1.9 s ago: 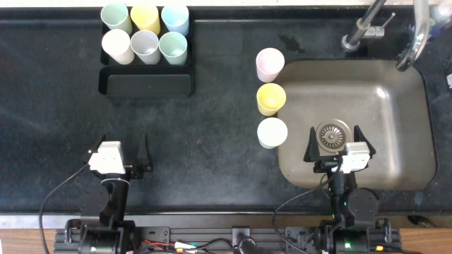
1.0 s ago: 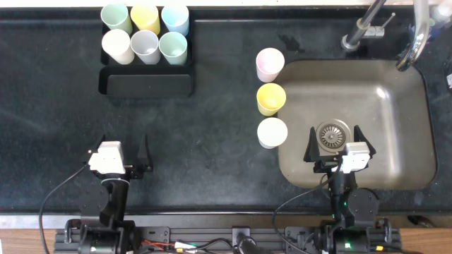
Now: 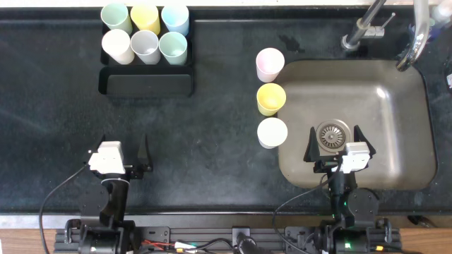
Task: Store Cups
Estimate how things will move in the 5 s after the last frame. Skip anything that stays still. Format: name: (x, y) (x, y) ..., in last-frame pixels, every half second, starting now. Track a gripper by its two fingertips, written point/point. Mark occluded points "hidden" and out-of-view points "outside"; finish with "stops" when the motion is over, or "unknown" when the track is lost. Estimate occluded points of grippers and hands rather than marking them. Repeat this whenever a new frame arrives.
pink cup: (270, 64) (270, 64) (270, 64) (270, 64) (270, 64) (270, 64) (270, 64) (270, 64) (270, 64) (269, 63) (245, 58)
robot's left gripper: (104, 134)/(141, 133) (112, 129)/(144, 124) (114, 93)/(147, 86) (156, 39)/(193, 35) (213, 51)/(249, 45) (227, 54)/(262, 48) (231, 61)/(263, 55) (238, 56)/(263, 52) (245, 56)/(262, 53) (250, 56)/(259, 54) (254, 56)/(254, 56)

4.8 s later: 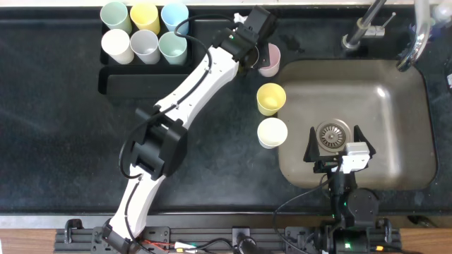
pink cup: (267, 60) (213, 55) (159, 50) (132, 55) (121, 65) (114, 74) stops
robot's left gripper: (254, 55)/(254, 55) (250, 52)/(250, 52) (155, 38)/(155, 37) (89, 84)/(89, 84) (93, 83)/(93, 82) (102, 84)/(103, 84) (107, 85)/(107, 85) (107, 92)/(110, 80) (104, 87)/(106, 73) (83, 63)/(87, 26) (165, 32)/(197, 10)

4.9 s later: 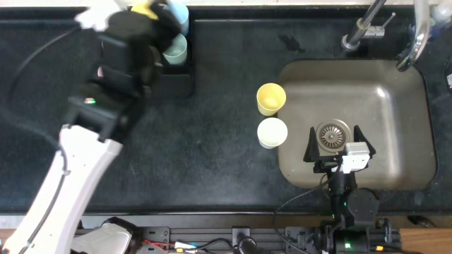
yellow cup: (270, 99) (270, 99) (270, 99) (270, 97) (270, 92) (225, 85) (181, 78) (136, 71) (140, 72) (143, 74) (145, 75)
robot's left gripper: (142, 28)/(170, 0) (212, 75)/(244, 69) (232, 81)/(263, 79) (245, 88)/(269, 88) (258, 89)/(259, 89) (231, 48)/(232, 48) (122, 60)/(122, 59) (134, 84)/(134, 83) (139, 87)/(139, 86) (144, 85)/(144, 85) (145, 87)/(145, 86)

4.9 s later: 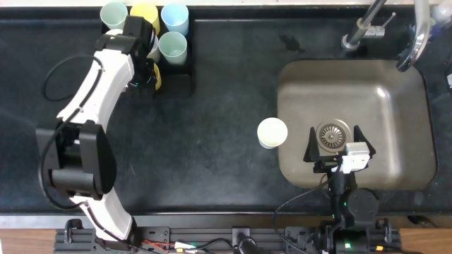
robot's left gripper: (145, 87)/(145, 87) (144, 87)/(144, 86) (143, 92)/(143, 79) (139, 89)/(138, 75) (128, 76)/(126, 61) (67, 21)/outside (90, 98)/(133, 98) (108, 123)/(146, 126) (111, 129)/(147, 130) stops

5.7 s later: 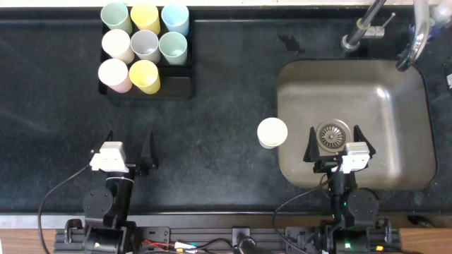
white cup: (272, 133) (272, 133) (272, 133) (272, 133) (272, 133) (272, 133) (272, 133) (272, 133) (267, 128) (240, 103) (213, 78)
robot's right gripper: (315, 129)/(356, 127) (317, 120)/(357, 120) (332, 94)/(378, 95) (308, 120)/(348, 120) (292, 133)/(329, 132) (285, 133)/(320, 129) (281, 135)/(309, 128) (281, 133)/(300, 129) (283, 131)/(290, 129) (282, 127)/(283, 127) (257, 65)/(257, 65)

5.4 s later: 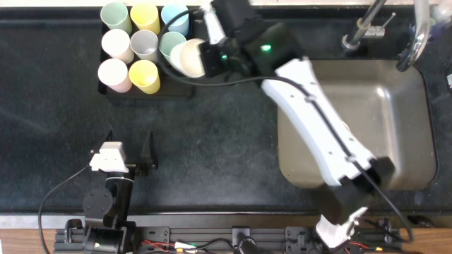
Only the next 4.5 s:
white cup: (192, 58) (188, 65) (185, 73) (181, 80) (180, 79) (171, 76) stops
robot's right gripper: (208, 56)/(208, 56) (194, 78)/(194, 78) (193, 80)/(193, 80) (196, 80)/(196, 80) (193, 81)/(201, 79) (186, 74)/(204, 68) (226, 58)/(252, 46) (306, 79)/(351, 68) (305, 122)/(350, 111) (295, 129)/(333, 121)

